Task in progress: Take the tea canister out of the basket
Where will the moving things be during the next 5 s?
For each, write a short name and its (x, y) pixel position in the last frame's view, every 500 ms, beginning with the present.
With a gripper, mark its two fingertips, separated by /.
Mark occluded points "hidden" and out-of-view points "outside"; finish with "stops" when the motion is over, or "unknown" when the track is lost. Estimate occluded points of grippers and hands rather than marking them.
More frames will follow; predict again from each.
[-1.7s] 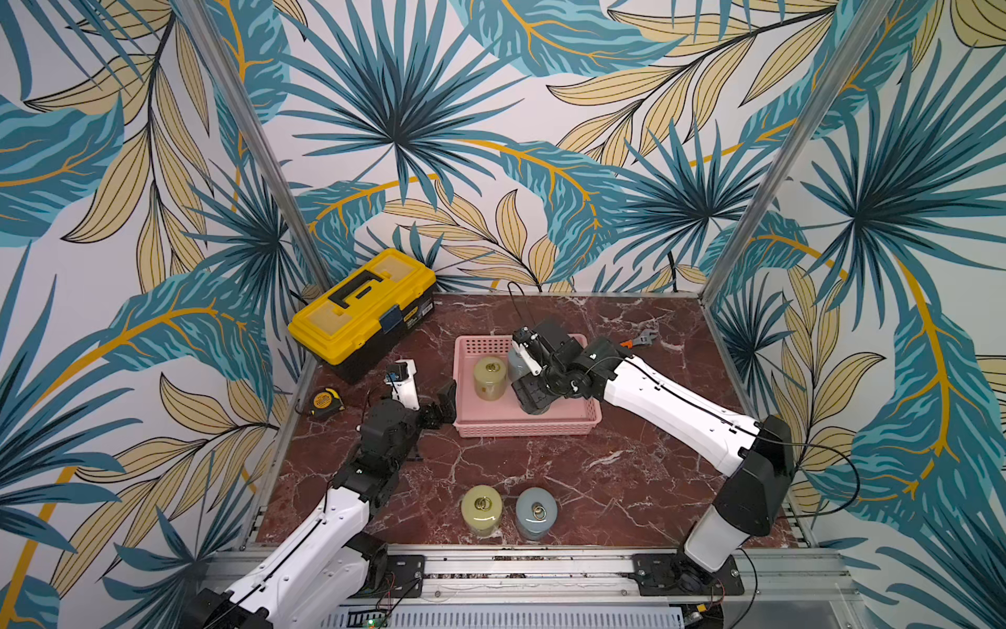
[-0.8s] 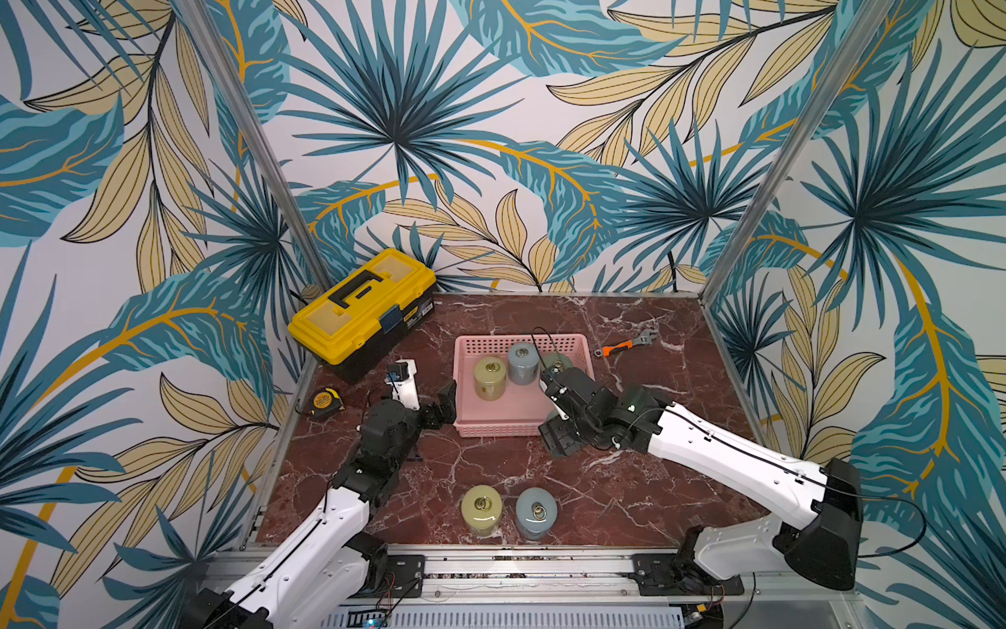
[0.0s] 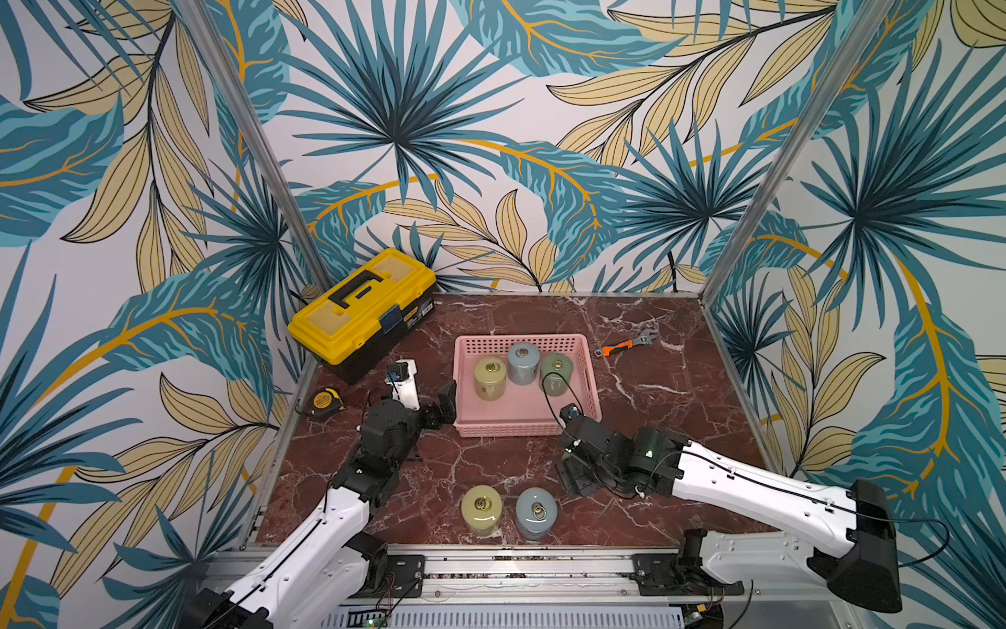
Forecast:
green tea canister: (578, 475) (580, 494) (582, 507) stops
left gripper: (454, 382)/(454, 415) (454, 382)/(454, 415) (454, 382)/(454, 415) (454, 382)/(454, 415) (454, 382)/(454, 415) (455, 382)/(454, 416) (460, 387)/(457, 421) (468, 390)/(463, 425) (484, 374)/(474, 408) (499, 366)/(491, 397) (508, 362)/(499, 391)
right gripper: (558, 465)/(571, 495) (559, 486)/(571, 516) (560, 501)/(571, 530) (562, 506)/(571, 534) (563, 508)/(572, 535) (563, 503)/(572, 533) (561, 474)/(570, 504) (565, 443)/(574, 476) (572, 413)/(580, 445) (576, 408)/(586, 439) (577, 405)/(588, 436)

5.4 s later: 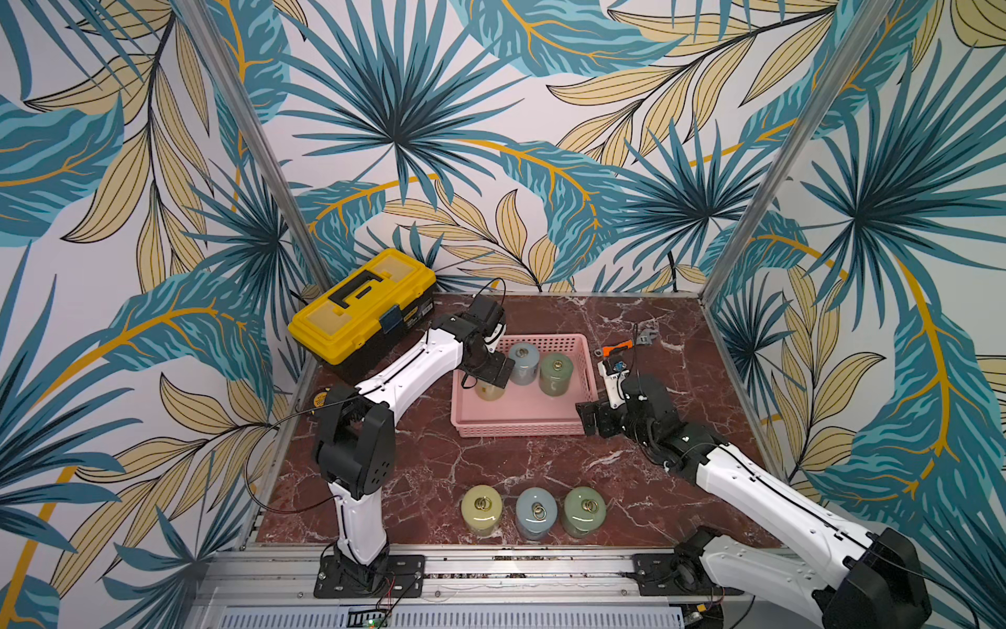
yellow tea canister: (490, 377) (490, 377) (490, 377) (490, 377) (490, 377) (488, 381) (486, 378) (488, 378) (499, 393) (513, 418) (525, 439)
left gripper: (512, 362)/(501, 388) (514, 363)/(501, 388) (515, 364)/(501, 388) (516, 365)/(501, 388) (516, 365)/(501, 388) (513, 364)/(501, 387) (510, 358)/(499, 383) (513, 358)/(501, 386) (526, 374)/(512, 404) (544, 404)/(526, 434) (558, 427)/(539, 457)

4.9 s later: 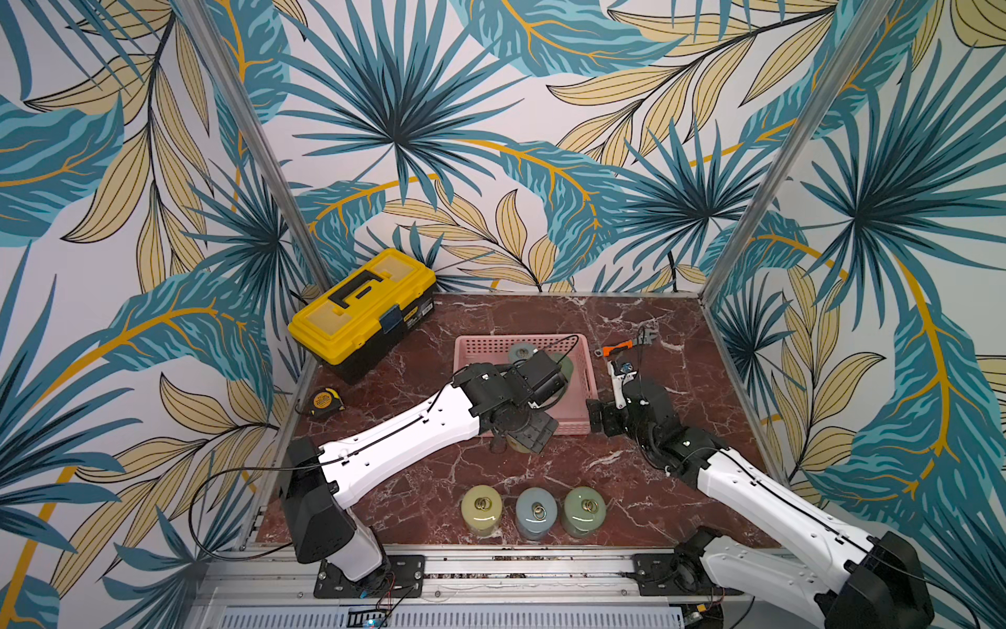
yellow tea canister: (523, 436) (531, 453) (532, 460) stops
left gripper: (556, 423)/(538, 453) (566, 445)/(547, 472) (564, 450)/(547, 479) (564, 457)/(547, 485) (564, 460)/(549, 486) (563, 462)/(549, 489) (565, 462)/(551, 491) (569, 460)/(555, 491) (568, 441)/(554, 474) (558, 411)/(545, 445) (512, 382)/(506, 416)
right gripper: (588, 401)/(594, 434) (589, 399)/(596, 432) (591, 399)/(597, 432) (593, 399)/(597, 431) (593, 399)/(597, 431) (593, 399)/(597, 431) (593, 399)/(597, 431) (593, 399)/(597, 431) (589, 399)/(595, 431) (582, 397)/(590, 430) (569, 390)/(581, 420)

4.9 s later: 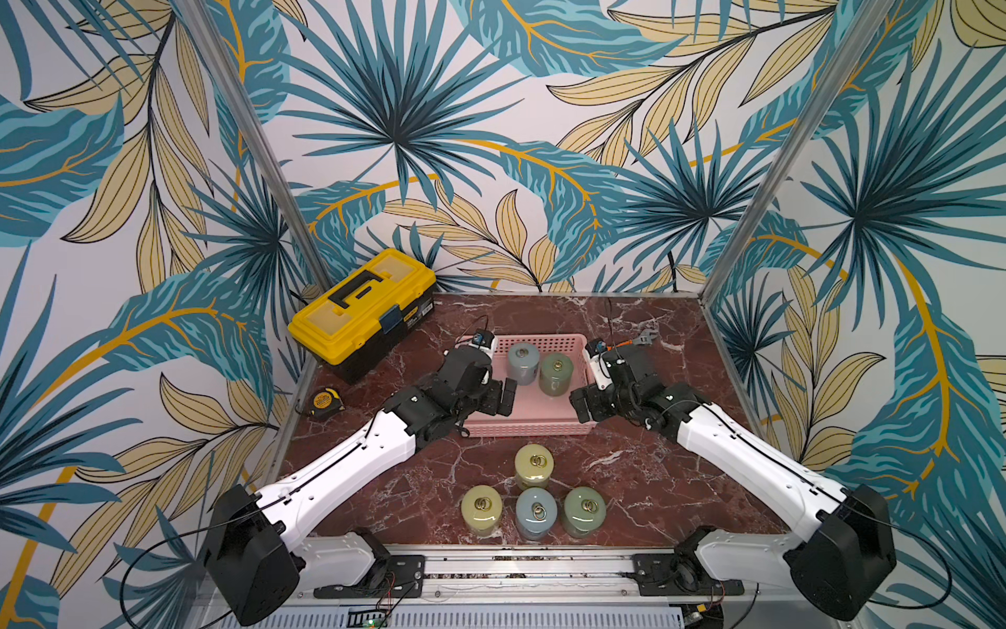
green tea canister: (555, 373) (555, 373) (555, 373) (555, 373) (555, 373) (555, 373) (555, 374) (558, 376) (563, 371) (571, 376) (580, 396)
left gripper: (516, 382)/(509, 415) (489, 382)/(483, 418) stops
right gripper: (571, 392)/(582, 421) (561, 381)/(574, 409) (552, 373)/(566, 401) (541, 362)/(555, 387) (535, 359)/(549, 383) (535, 362)/(547, 385) (539, 362)/(550, 384) (543, 359)/(554, 383) (548, 353)/(559, 378) (557, 358)/(569, 385) (566, 379)/(578, 408)

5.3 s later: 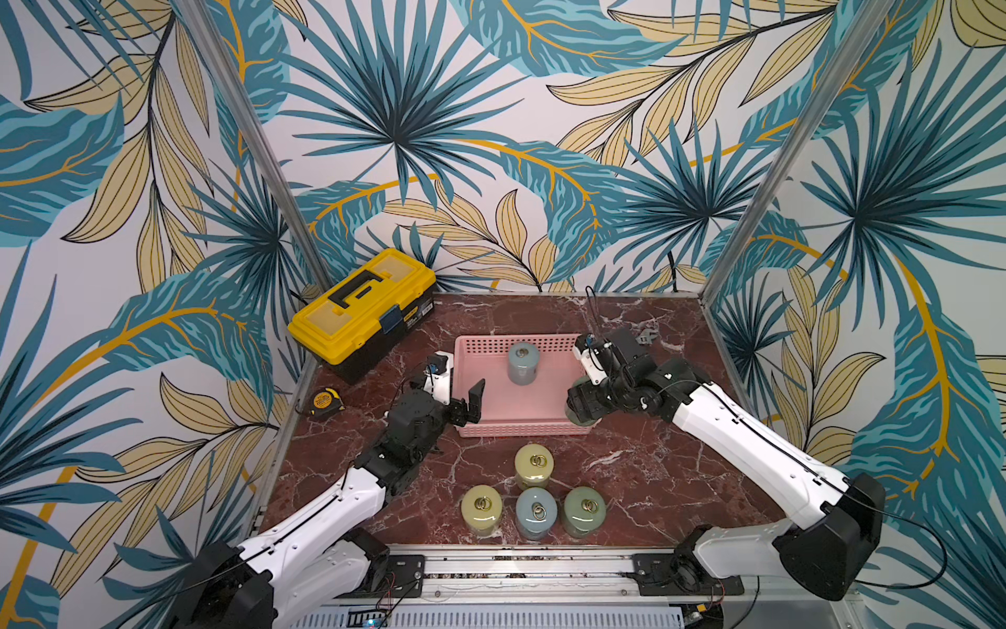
green tea canister: (583, 407) (583, 429) (582, 447) (579, 456) stops
left gripper: (484, 381)/(478, 421) (484, 381)/(478, 421) (484, 381)/(478, 421) (484, 381)/(478, 421) (484, 381)/(478, 421) (484, 381)/(478, 421) (484, 381)/(478, 421) (484, 381)/(478, 421) (485, 382)/(478, 422) (498, 376)/(490, 413) (515, 370)/(507, 402)
right gripper: (569, 392)/(582, 421) (567, 414)/(580, 445) (565, 433)/(577, 464) (562, 441)/(574, 471) (558, 443)/(569, 475) (553, 447)/(564, 478) (554, 448)/(564, 480) (554, 447)/(564, 480) (553, 439)/(563, 473) (567, 414)/(576, 446) (580, 393)/(589, 425)

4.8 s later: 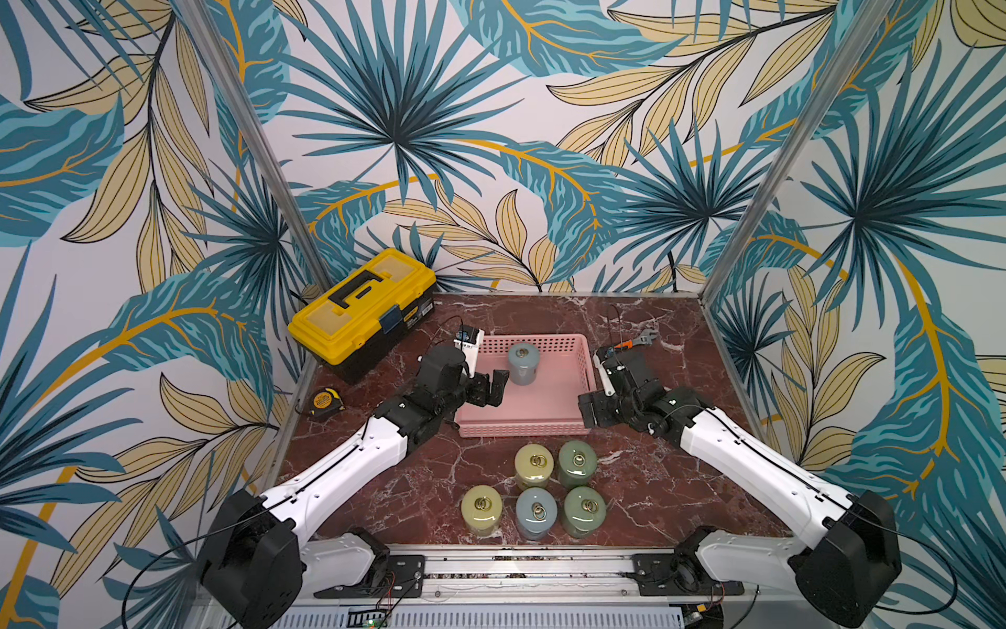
left gripper: (508, 371)/(500, 404) (525, 361)/(517, 393) (537, 353)/(529, 383) (545, 353)/(537, 381) (548, 351)/(540, 378) (551, 350)/(543, 376) (550, 351)/(542, 376) (549, 349)/(541, 375) (548, 344)/(540, 371) (544, 343)/(536, 371) (535, 352)/(526, 382)

